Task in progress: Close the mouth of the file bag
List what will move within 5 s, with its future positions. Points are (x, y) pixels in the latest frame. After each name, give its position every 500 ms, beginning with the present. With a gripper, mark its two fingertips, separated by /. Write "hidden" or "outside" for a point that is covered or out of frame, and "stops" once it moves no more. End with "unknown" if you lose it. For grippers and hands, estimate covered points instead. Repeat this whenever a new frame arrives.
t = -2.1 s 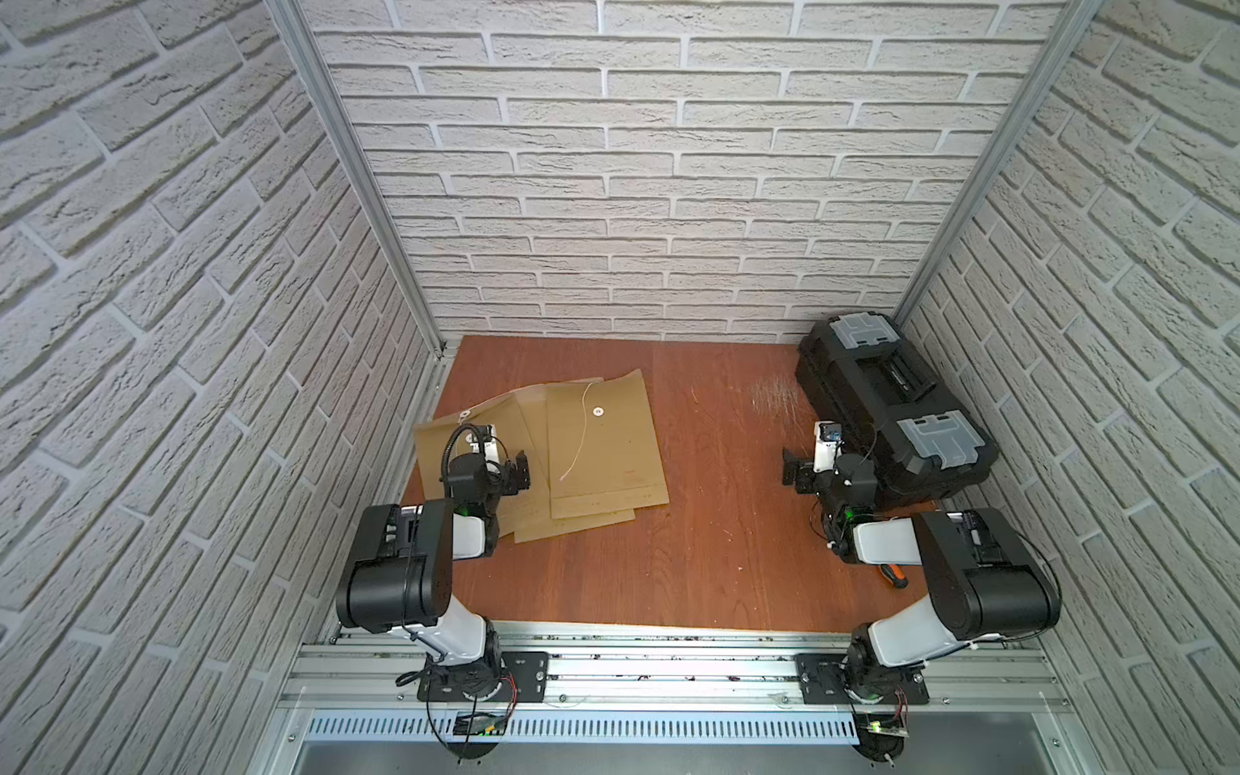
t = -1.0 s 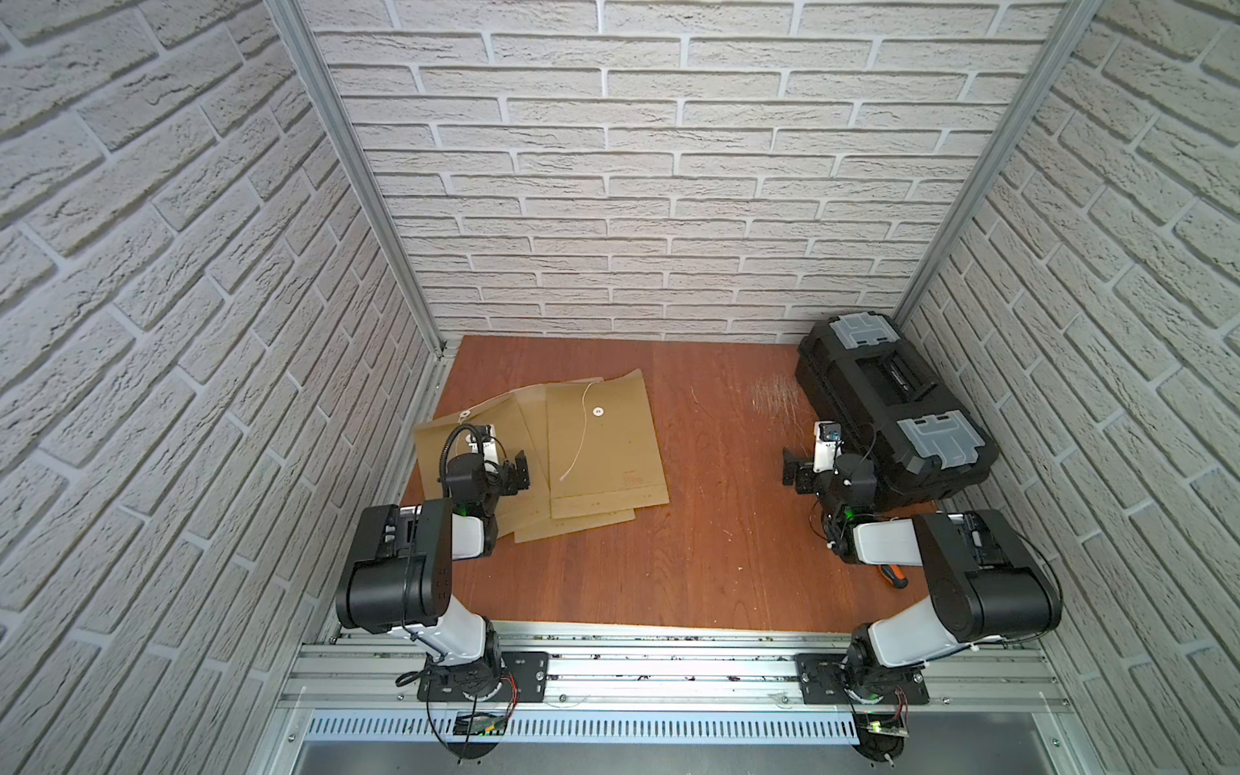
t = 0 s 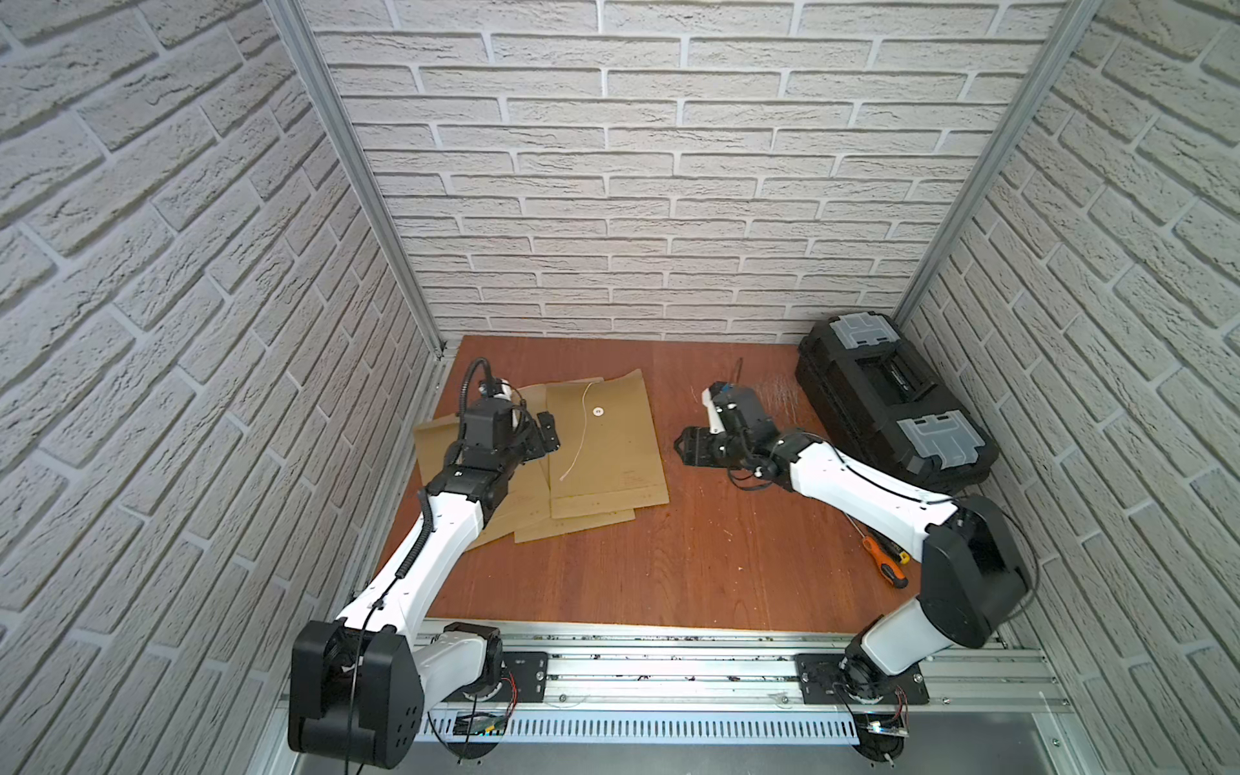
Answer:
brown paper file bag with string: (603, 446) (603, 446) (619, 461) (641, 482) (641, 482) (638, 480) (639, 476) (651, 449) (657, 420) (659, 413) (665, 405)
robot's left gripper: (504, 433)/(549, 419) (509, 434)/(556, 424) (508, 435)/(556, 425) (537, 438)/(578, 431) (576, 450)/(612, 444) (580, 460)/(612, 452) (586, 456)/(615, 448) (553, 420)/(583, 407) (562, 345)/(587, 329) (595, 336)/(607, 323) (603, 324)/(606, 315)
robot's right gripper: (677, 445)/(706, 447) (598, 476)/(624, 473) (612, 495)/(638, 493) (655, 472)/(680, 475) (676, 458)/(696, 464) (664, 446)/(680, 454) (665, 453)/(671, 456) (674, 427)/(674, 427) (684, 406)/(684, 406) (686, 401)/(686, 401) (692, 394)/(693, 394)

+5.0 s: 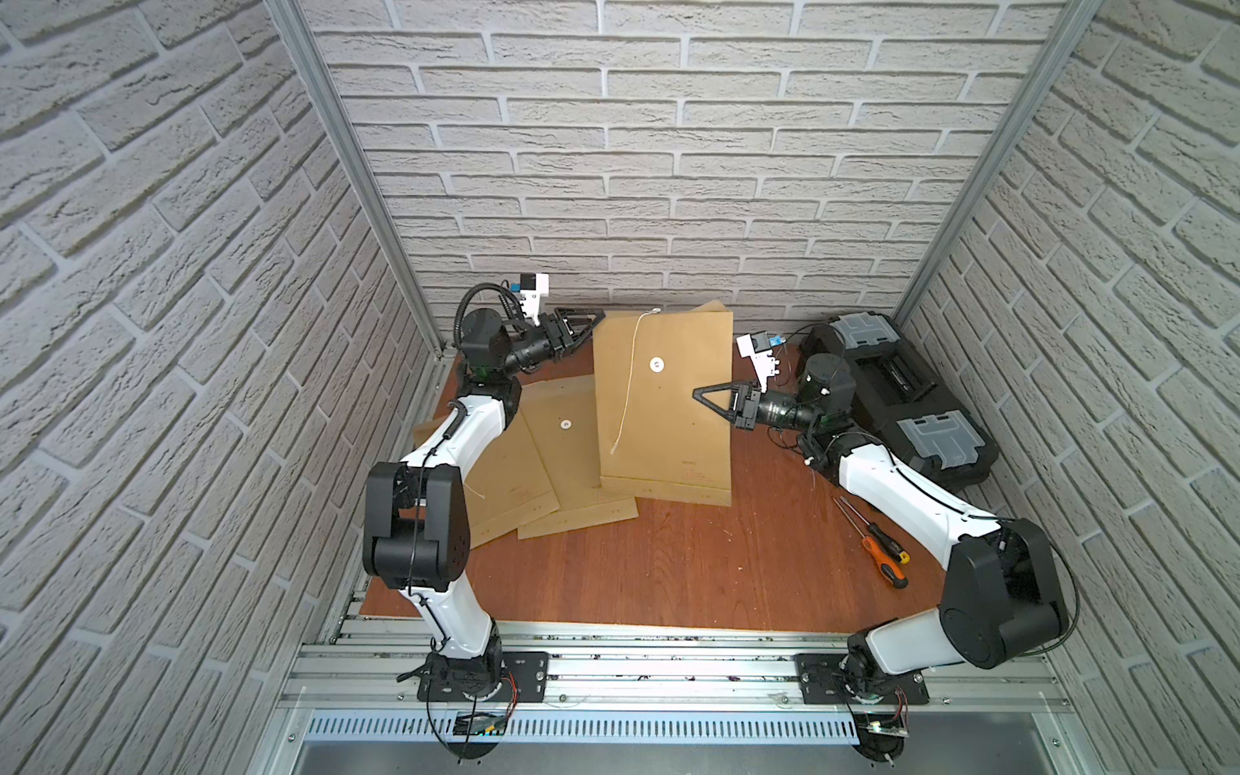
brown paper file bag with string: (665, 405) (672, 402) (676, 391) (678, 386) (678, 385) (662, 374) (646, 360) (664, 367) (663, 346) stops
robot's left gripper: (603, 324)/(606, 315) (608, 326)/(608, 325) (619, 335)/(619, 329) (628, 334)/(627, 331) (641, 345)/(641, 344) (637, 349)/(637, 349) (635, 336)/(636, 336) (653, 345)/(654, 346) (646, 322)/(647, 323) stops
robot's right gripper: (692, 394)/(693, 394) (699, 391)/(700, 390) (707, 380)/(707, 380) (711, 373)/(711, 373) (711, 371)/(711, 371) (708, 374)/(708, 374) (707, 392)/(722, 396) (672, 400)/(688, 400) (687, 397)/(698, 395) stops

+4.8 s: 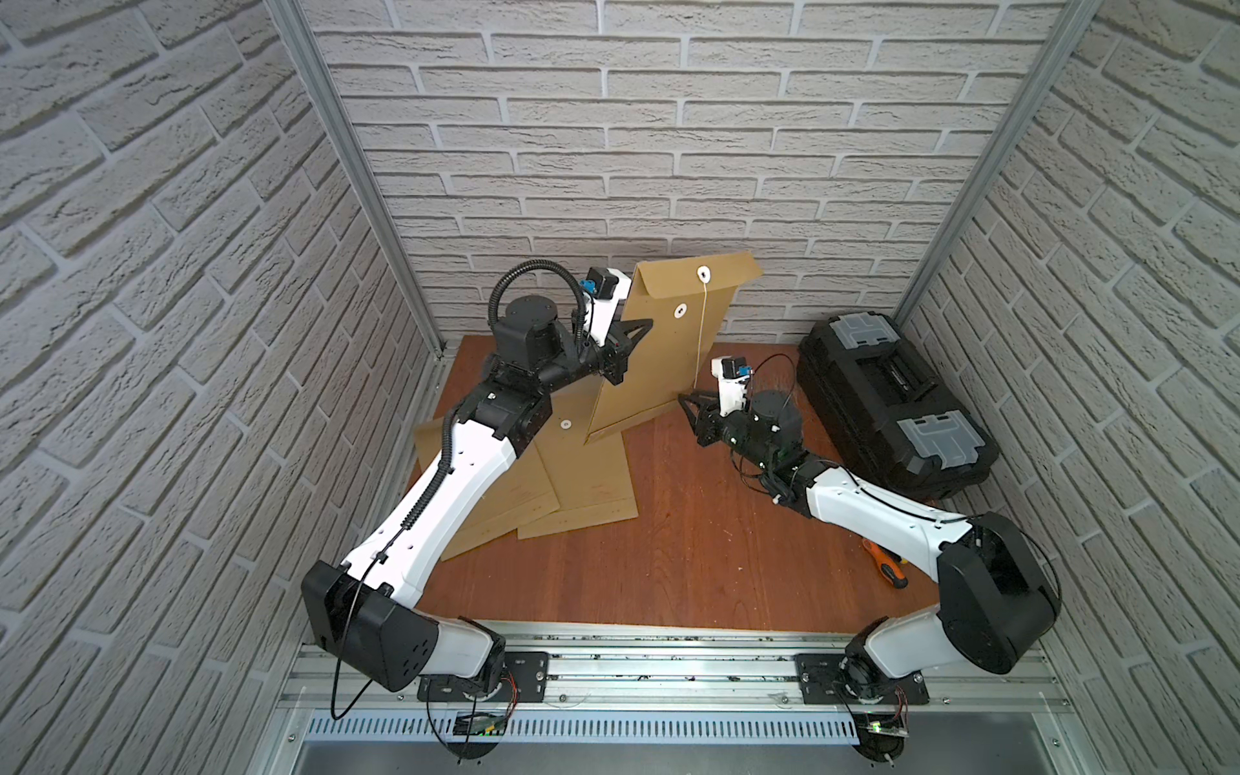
brown paper file bag with string: (665, 345) (666, 345) (668, 347) (670, 347) (670, 348) (669, 357) (675, 374) (678, 379) (682, 370) (681, 361) (672, 358)
robot's left gripper: (651, 323)/(652, 323) (652, 323)/(653, 324) (655, 324)/(656, 325) (657, 325)/(658, 326) (657, 324)/(658, 325) (654, 324)/(655, 325) (661, 346)/(662, 347) (666, 362)/(667, 362) (666, 350)/(667, 351) (666, 349)/(667, 349) (656, 342)/(656, 342)
robot's right gripper: (679, 397)/(690, 394) (684, 393)/(693, 390) (685, 399)/(700, 395) (681, 394)/(692, 391) (682, 393)/(686, 392) (651, 413)/(652, 413) (623, 425)/(623, 425) (612, 440)/(612, 439) (633, 438)/(634, 437) (659, 431)/(660, 431) (685, 419)/(685, 419)

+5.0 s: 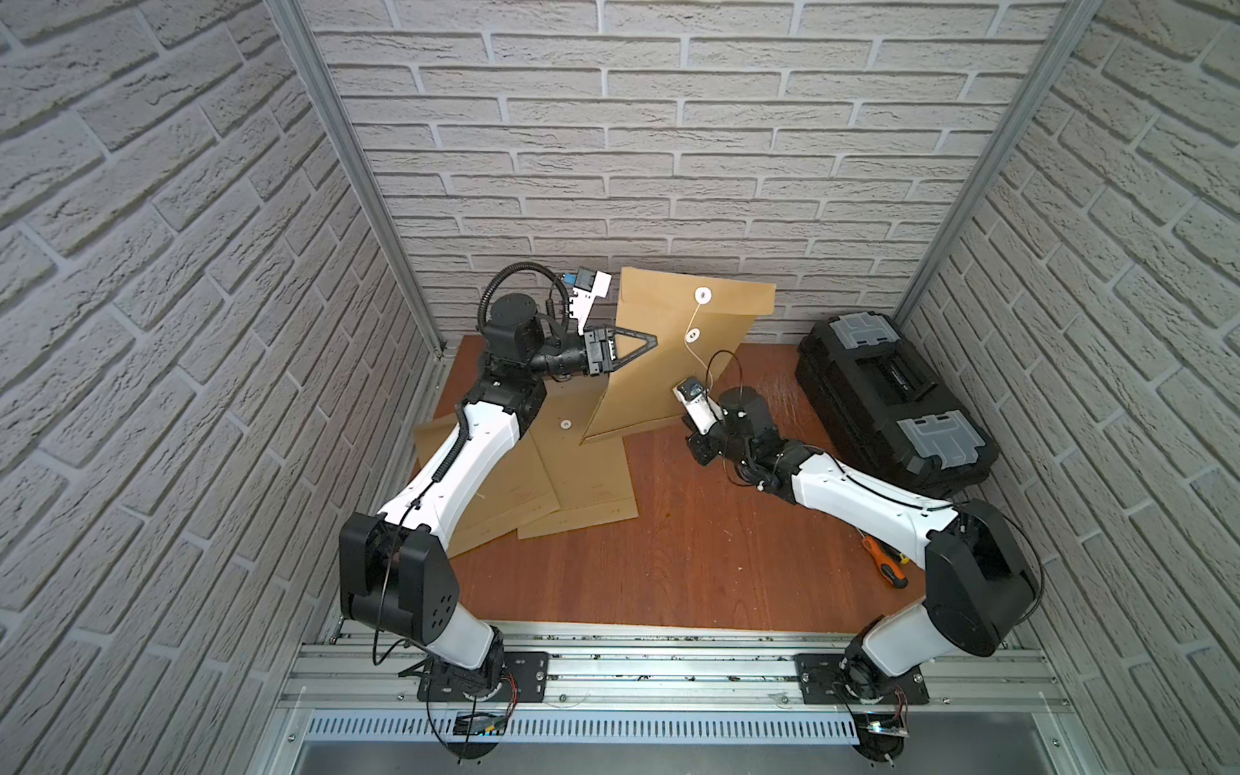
brown paper file bag with string: (672, 358) (661, 357) (649, 330) (649, 333) (660, 339) (665, 338) (667, 336) (668, 340) (668, 355) (664, 376) (663, 390)
robot's left gripper: (656, 342)/(656, 342) (640, 333)/(641, 333) (627, 302)/(627, 302) (622, 304)/(622, 304) (647, 315)/(648, 315) (654, 315)/(655, 316) (658, 317)/(658, 317) (658, 317)/(658, 317) (654, 330)/(654, 330) (648, 351)/(649, 351) (648, 359)/(649, 359)
robot's right gripper: (685, 419)/(685, 419) (689, 427)/(689, 426) (654, 471)/(668, 461) (684, 464)/(695, 458) (660, 408)/(675, 401) (663, 398)/(671, 395) (666, 394)/(669, 392) (668, 402)/(669, 402) (706, 394)/(707, 394) (755, 360)/(755, 360) (773, 339)/(773, 339)

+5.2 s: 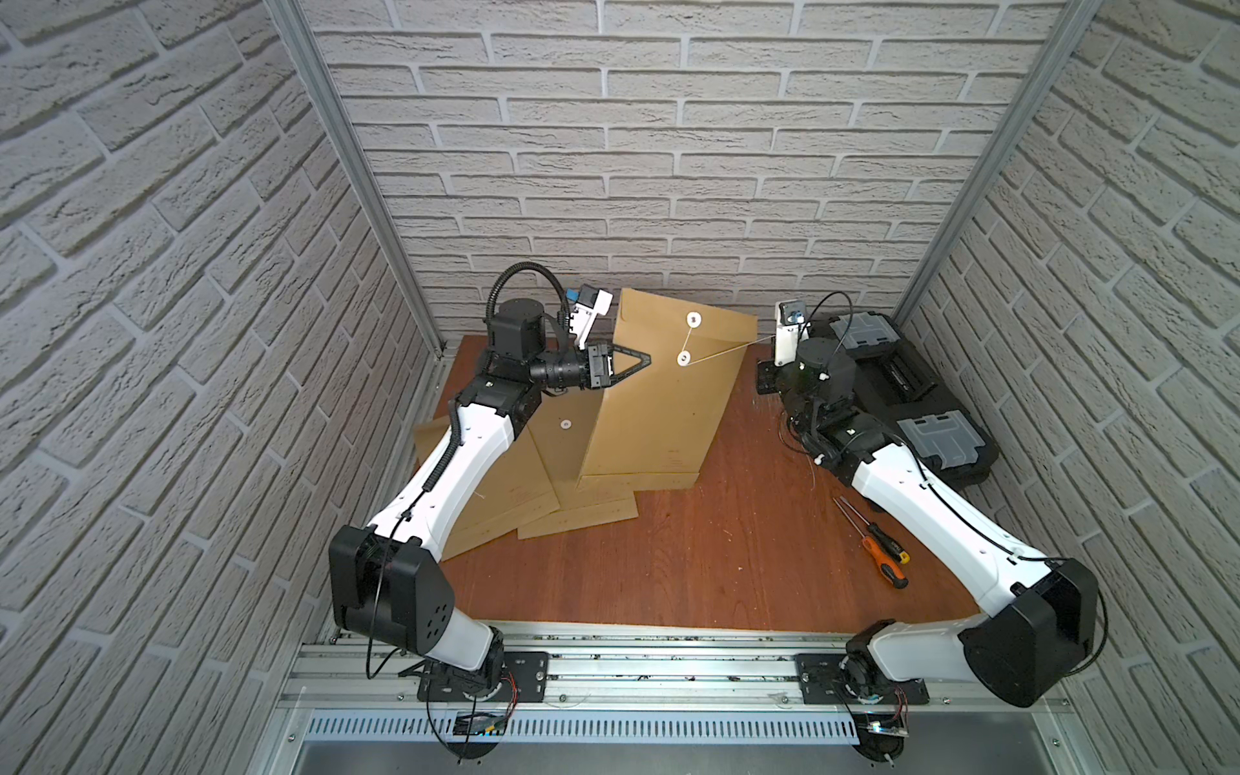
brown paper file bag with string: (663, 391) (665, 401) (676, 416) (684, 420) (679, 418) (675, 418) (675, 419) (671, 417) stops
robot's left gripper: (648, 360)/(649, 360) (651, 368)/(652, 368) (665, 381)/(665, 381) (680, 391)/(680, 391) (674, 388)/(674, 388) (672, 389)/(672, 389) (672, 389)/(672, 389) (664, 383)/(664, 383) stops
robot's right gripper: (775, 338)/(775, 338) (775, 313)/(776, 313) (757, 302)/(757, 302) (737, 295)/(737, 295) (711, 316)/(711, 315) (702, 329)/(702, 328) (677, 370)/(678, 370) (693, 395)/(694, 395) (699, 388)/(700, 388) (707, 393)/(708, 393) (736, 369)/(737, 369)

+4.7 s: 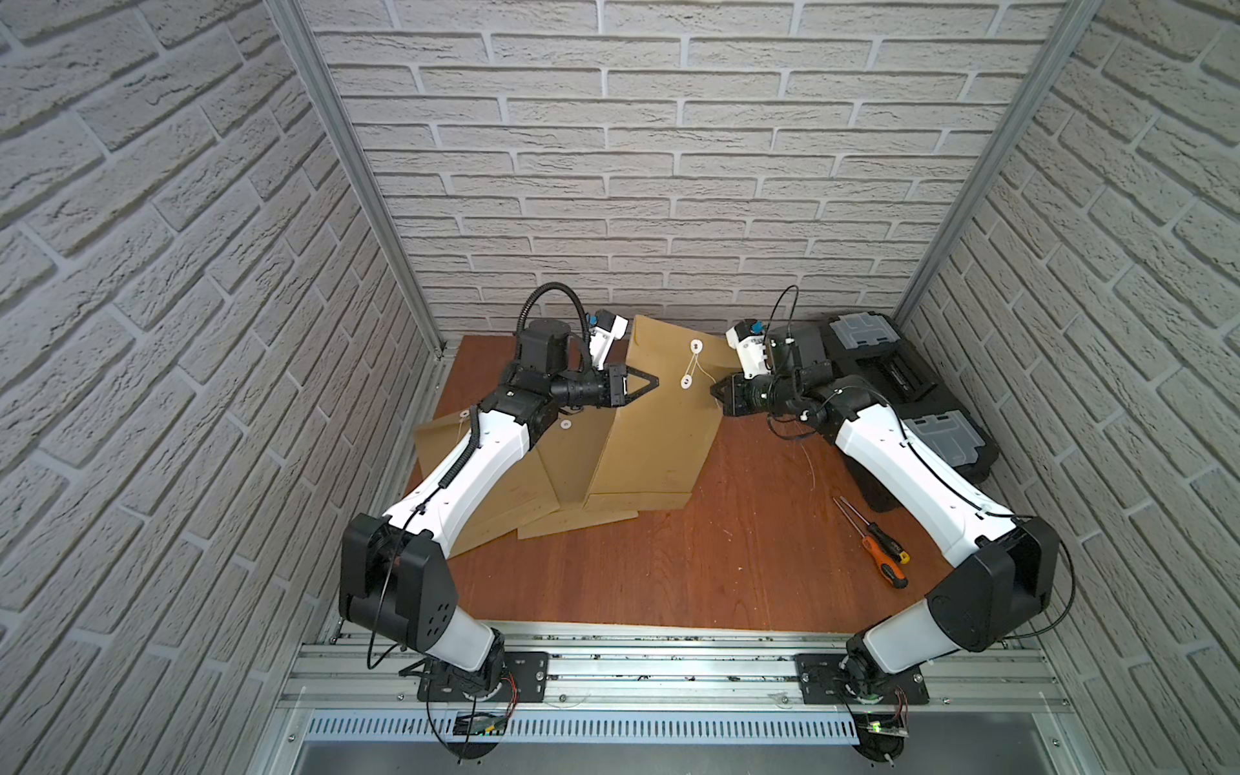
robot's left gripper: (656, 382)/(657, 382) (658, 384)/(659, 384) (666, 395)/(666, 396) (670, 402)/(670, 402) (670, 403)/(671, 403) (676, 406)/(676, 406) (671, 401)/(672, 401) (668, 396)/(669, 396) (668, 394)/(668, 394) stops
robot's right gripper: (714, 390)/(714, 390) (739, 357)/(740, 357) (732, 344)/(733, 344) (717, 351)/(718, 351) (731, 369)/(732, 369) (704, 363)/(704, 363) (694, 398)/(694, 398) (703, 399)/(703, 399) (697, 404)/(702, 403) (698, 391)/(698, 391) (718, 382)/(718, 382)

